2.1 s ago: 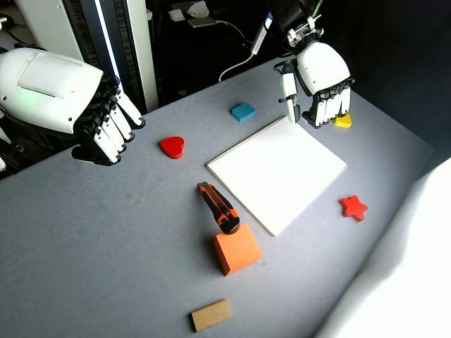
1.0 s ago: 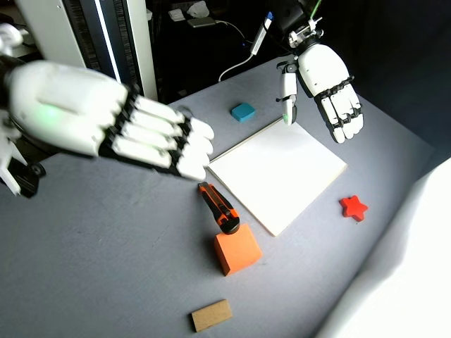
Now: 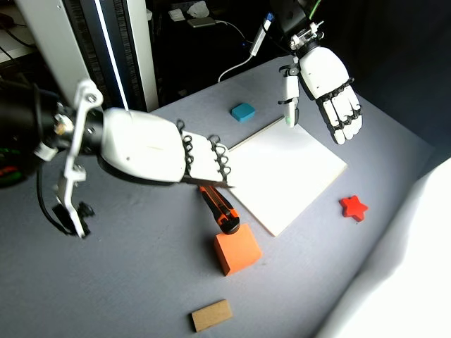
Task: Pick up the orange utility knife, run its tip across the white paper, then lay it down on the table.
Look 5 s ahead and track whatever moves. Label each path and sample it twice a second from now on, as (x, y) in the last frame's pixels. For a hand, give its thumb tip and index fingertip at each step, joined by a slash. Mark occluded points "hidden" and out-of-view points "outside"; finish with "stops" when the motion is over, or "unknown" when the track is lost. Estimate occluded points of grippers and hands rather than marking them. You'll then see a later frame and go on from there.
orange and black utility knife: (219, 208) (219, 208) (219, 208) (219, 208) (219, 208) (219, 207) (218, 207) (218, 207) (234, 202) (267, 197) (289, 183)
orange cube: (237, 249) (237, 249) (237, 249) (237, 249) (237, 249) (235, 250) (224, 254) (211, 259) stops
left robot hand: (187, 170)/(236, 163) (200, 191)/(249, 177) (205, 201)/(255, 186) (209, 208)/(260, 194) (210, 212)/(263, 199) (212, 212)/(256, 201) (214, 214)/(241, 202) (218, 217)/(233, 201) (235, 217)/(250, 195) (266, 219)/(280, 189) (288, 211)/(297, 180)

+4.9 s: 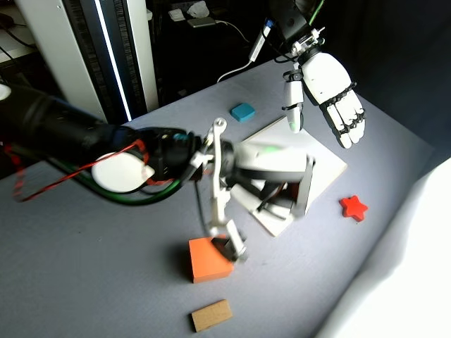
orange and black utility knife: (288, 188) (293, 161) (308, 168) (302, 166) (289, 172) (293, 180) (257, 195) (202, 197) (194, 197) (203, 197) (213, 208)
left robot hand: (285, 217)/(296, 186) (297, 185)/(299, 158) (309, 193)/(314, 164) (304, 190)/(307, 163) (294, 197)/(295, 168) (299, 204)/(300, 176) (259, 211)/(275, 187) (204, 206)/(219, 190) (194, 204)/(206, 188) (197, 202)/(228, 190) (191, 195)/(237, 190)
right robot hand: (296, 132)/(347, 148) (300, 133)/(350, 147) (304, 134)/(354, 146) (304, 134)/(354, 146) (304, 134)/(354, 146) (304, 134)/(353, 147) (302, 134)/(351, 149) (288, 139)/(335, 159) (268, 137)/(314, 161) stops

